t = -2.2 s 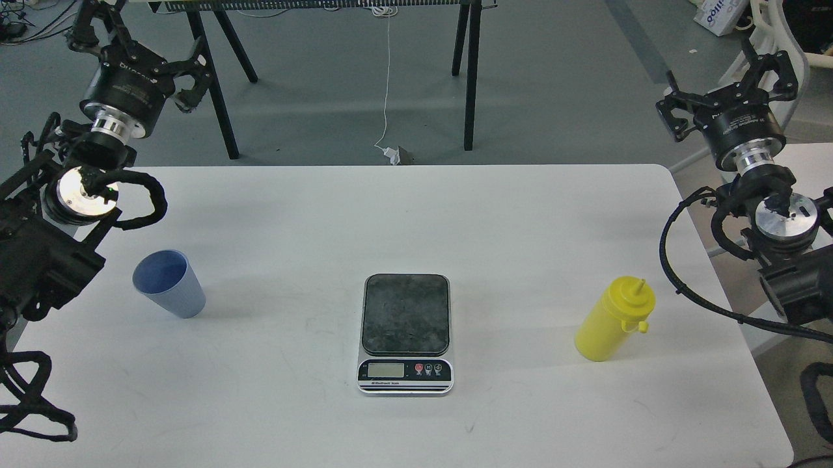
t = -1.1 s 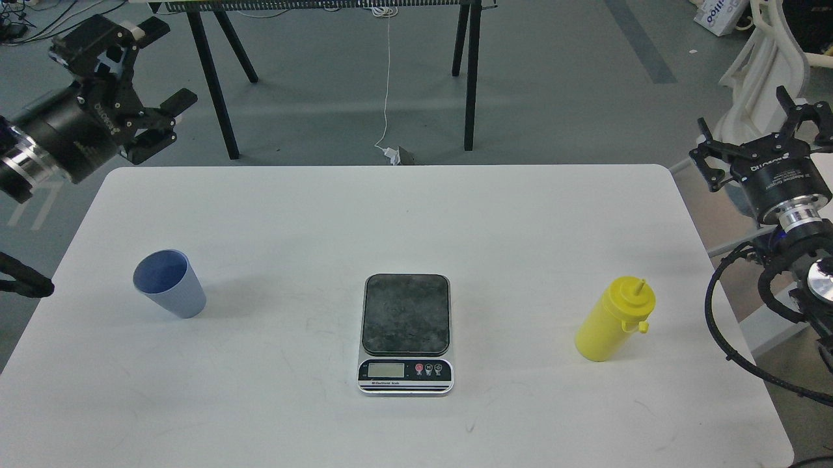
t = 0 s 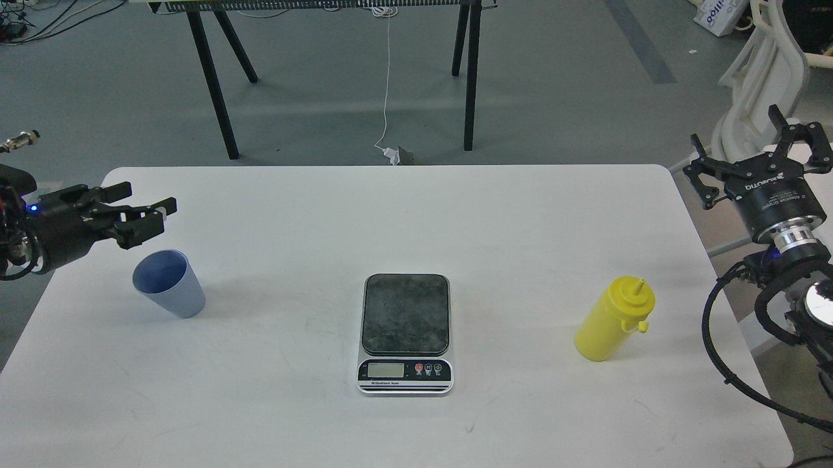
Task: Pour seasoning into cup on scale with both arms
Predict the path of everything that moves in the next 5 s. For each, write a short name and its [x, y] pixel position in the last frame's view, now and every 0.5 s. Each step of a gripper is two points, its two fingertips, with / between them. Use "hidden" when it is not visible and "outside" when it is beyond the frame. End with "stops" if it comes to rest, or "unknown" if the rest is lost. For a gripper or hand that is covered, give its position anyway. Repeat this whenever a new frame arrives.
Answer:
blue plastic cup: [169, 283] [170, 283] [177, 280] [229, 251] [344, 238] [414, 282] [408, 291] stops
robot's left gripper: [176, 209]/[134, 193] [180, 249]/[148, 236] [169, 260]/[165, 259] [187, 243]/[185, 242] [358, 207]/[358, 206] [413, 268]/[409, 263] [414, 278]/[390, 242] [387, 17]/[372, 60] outside outside outside
robot's right gripper: [774, 108]/[701, 134] [775, 112]/[703, 137] [779, 112]/[706, 137] [790, 112]/[716, 137] [830, 120]/[751, 145] outside/[765, 148] outside/[764, 150] outside/[790, 258] [716, 345]/[659, 367] [672, 330]/[616, 350] [655, 301]/[601, 317]

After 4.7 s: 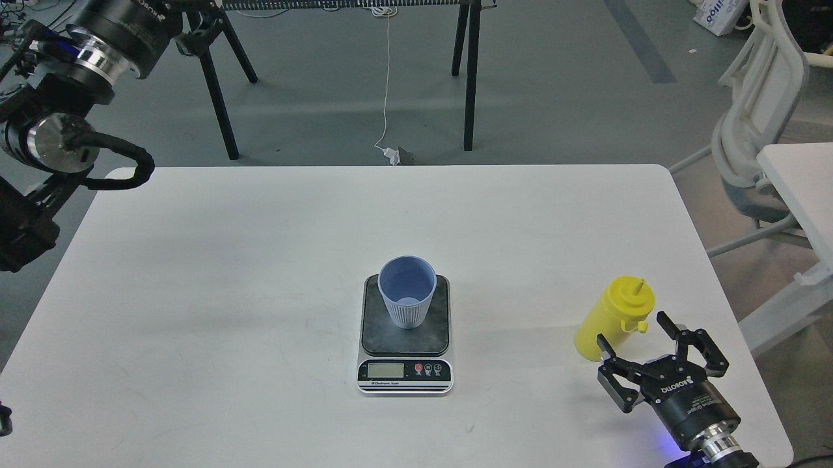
yellow squeeze bottle: [616, 319] [616, 319] [600, 245] [584, 171] [544, 110] [485, 101] [415, 136] [387, 173] [394, 185] [472, 145] [572, 136]
robot's right gripper: [659, 313]/[604, 333] [650, 301]/[597, 316] [640, 286]/[598, 296] [633, 233]/[609, 241] [527, 82]/[513, 109] [436, 113]/[447, 124] [390, 166]/[404, 162] [373, 200]/[384, 193] [382, 217]/[393, 210] [431, 151]/[442, 152] [563, 117]/[561, 132]

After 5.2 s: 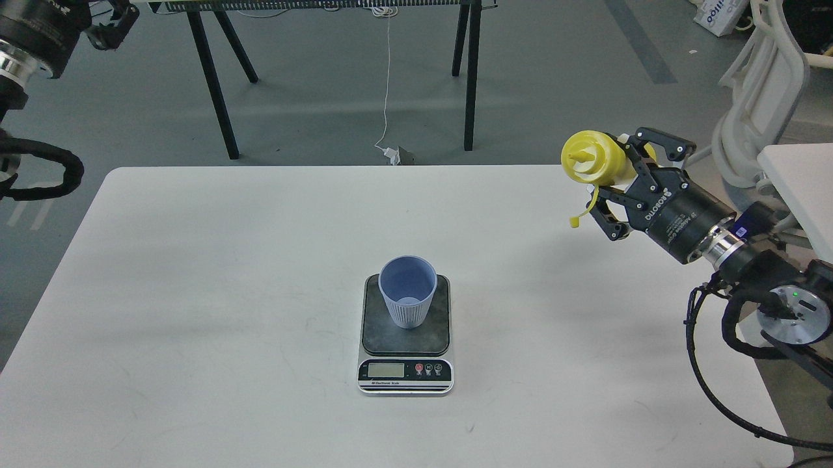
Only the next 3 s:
yellow squeeze bottle: [604, 157] [634, 241] [607, 301] [616, 311] stops
robot's left gripper: outside outside/[157, 38] outside/[158, 41] outside/[152, 37] outside/[151, 35] outside/[144, 45] [103, 18]/[169, 65]
robot's right gripper: [593, 133]/[584, 149] [635, 214]/[620, 222] [613, 281]/[592, 290] [636, 291]/[584, 312] [663, 342]/[611, 365] [815, 241]/[749, 273] [817, 45]/[744, 88]

